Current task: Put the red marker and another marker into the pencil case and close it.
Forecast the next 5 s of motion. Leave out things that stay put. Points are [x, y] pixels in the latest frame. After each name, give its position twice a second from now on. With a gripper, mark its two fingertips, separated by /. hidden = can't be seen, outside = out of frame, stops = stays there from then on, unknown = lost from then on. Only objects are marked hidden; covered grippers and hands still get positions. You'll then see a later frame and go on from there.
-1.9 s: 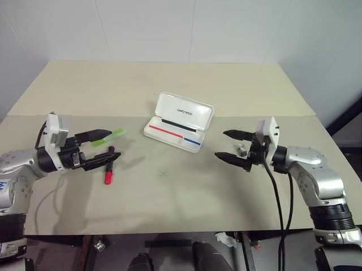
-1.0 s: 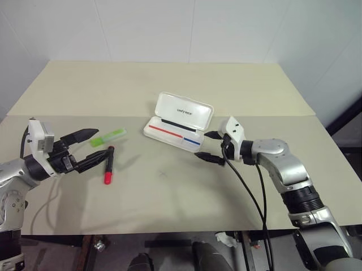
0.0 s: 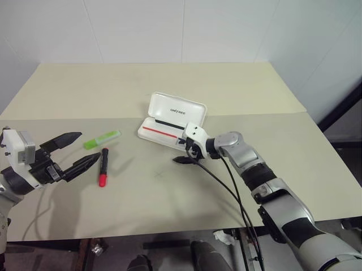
white pencil case: [173, 123] [175, 130] [177, 137] [177, 146] [176, 150] [174, 153] [175, 154] [173, 153] [174, 156] [177, 155] [177, 152]
red and black marker: [103, 168] [103, 168] [103, 168] [105, 168] [105, 168] [105, 168] [105, 168] [106, 168] [106, 168] [110, 165] [110, 165]
green highlighter: [102, 139] [102, 139] [102, 139] [104, 139] [104, 139] [104, 139] [104, 139] [105, 139] [105, 139] [109, 138] [109, 137]
left gripper: [82, 133]/[101, 153] [86, 131]/[104, 151] [90, 129]/[107, 150] [94, 129]/[110, 150] [91, 140]/[103, 163] [88, 150]/[95, 177] [89, 151]/[95, 179] [89, 148]/[98, 177] [92, 147]/[102, 174] [95, 146]/[107, 172] [95, 141]/[109, 165]
right gripper: [178, 142]/[173, 159] [185, 152]/[181, 165] [191, 161]/[190, 170] [195, 173]/[195, 178] [193, 176]/[192, 181] [190, 180]/[189, 185] [188, 173]/[188, 196] [190, 167]/[188, 198] [190, 178]/[195, 207] [194, 180]/[202, 207] [194, 165]/[199, 192]

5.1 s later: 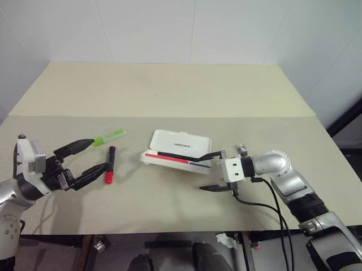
white pencil case: [177, 152] [179, 151] [182, 150] [184, 152] [186, 149] [185, 149] [185, 150] stops
red and black marker: [110, 165] [110, 165] [110, 165] [113, 164] [109, 162] [110, 153] [122, 147] [143, 149] [158, 153] [168, 154] [178, 155]
green highlighter: [109, 137] [109, 137] [109, 137] [113, 137] [116, 136] [115, 135] hidden hidden hidden hidden [114, 135]
left gripper: [94, 140]/[110, 164] [92, 149]/[112, 163] [92, 163]/[114, 166] [103, 158]/[123, 161] [109, 155]/[118, 157] [114, 145]/[120, 147] [127, 139]/[132, 144] [150, 143]/[153, 149] [165, 148]/[168, 156] [175, 149]/[177, 157] [185, 151]/[187, 158]
right gripper: [194, 161]/[199, 188] [199, 140]/[199, 167] [206, 113]/[199, 141] [206, 100]/[197, 128] [209, 102]/[200, 130] [207, 116]/[200, 144] [204, 133]/[200, 161] [203, 145]/[200, 172] [203, 152]/[201, 178] [203, 148]/[200, 174] [203, 145]/[199, 170]

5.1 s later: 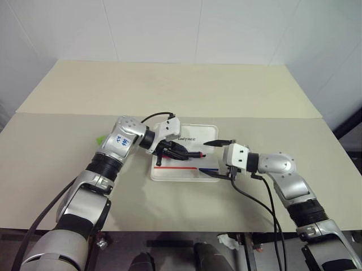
red and black marker: [180, 155] [178, 158] [176, 161] [175, 163] [176, 162] stops
green highlighter: [114, 135] [114, 135] [114, 135] hidden [114, 135] [114, 135] [114, 135] [116, 132] [127, 124] [153, 129] [171, 152]
left gripper: [187, 151]/[189, 159] [187, 153]/[188, 167] [176, 146]/[179, 166] [150, 127]/[158, 148] [121, 124]/[133, 141] [111, 129]/[123, 143] [105, 132]/[118, 143] [108, 135]/[114, 139] [119, 125]/[123, 131] [142, 126]/[143, 136] [160, 148]/[162, 158]
right gripper: [203, 144]/[199, 169] [205, 145]/[200, 170] [207, 142]/[202, 167] [213, 135]/[205, 161] [215, 133]/[207, 158] [218, 137]/[211, 163] [225, 138]/[217, 164] [225, 138]/[217, 164] [226, 136]/[218, 162] [232, 134]/[223, 159] [238, 136]/[228, 161]

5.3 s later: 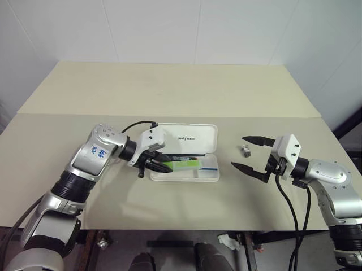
green highlighter: [182, 165] [180, 170] [177, 173] stops
small grey eraser: [246, 151] [246, 151] [246, 151] [246, 151] [242, 150] [247, 147] [223, 158] [209, 165] [207, 172] stops
left gripper: [171, 160]/[173, 171] [171, 165]/[173, 175] [170, 162]/[172, 183] [172, 150]/[173, 177] [155, 140]/[156, 168] [147, 136]/[149, 164] [142, 136]/[145, 164] [134, 141]/[137, 168] [131, 142]/[135, 169] [138, 137]/[142, 158] [150, 130]/[152, 144]
right gripper: [242, 138]/[231, 163] [242, 137]/[231, 162] [242, 136]/[231, 161] [248, 143]/[232, 159] [248, 144]/[231, 152] [248, 143]/[241, 147] [221, 154]/[218, 161] [204, 162]/[205, 169] [202, 156]/[203, 179] [210, 149]/[208, 174] [219, 143]/[215, 167]

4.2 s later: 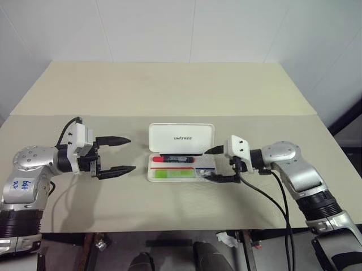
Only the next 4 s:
white pencil case: [182, 152] [184, 153] [185, 153] [186, 154] [186, 159] [186, 164] stops
left gripper: [131, 141]/[136, 167] [143, 134]/[146, 152] [155, 127]/[156, 138] [167, 123]/[167, 126] [169, 141]/[170, 144] [172, 158]/[173, 161] [170, 163]/[171, 166] [167, 153]/[167, 159] [159, 140]/[158, 149]
right gripper: [204, 153]/[204, 177] [213, 147]/[211, 171] [222, 141]/[218, 165] [232, 138]/[226, 161] [238, 134]/[234, 158] [245, 131]/[241, 154] [247, 132]/[244, 155] [246, 131]/[242, 154] [245, 129]/[241, 152]

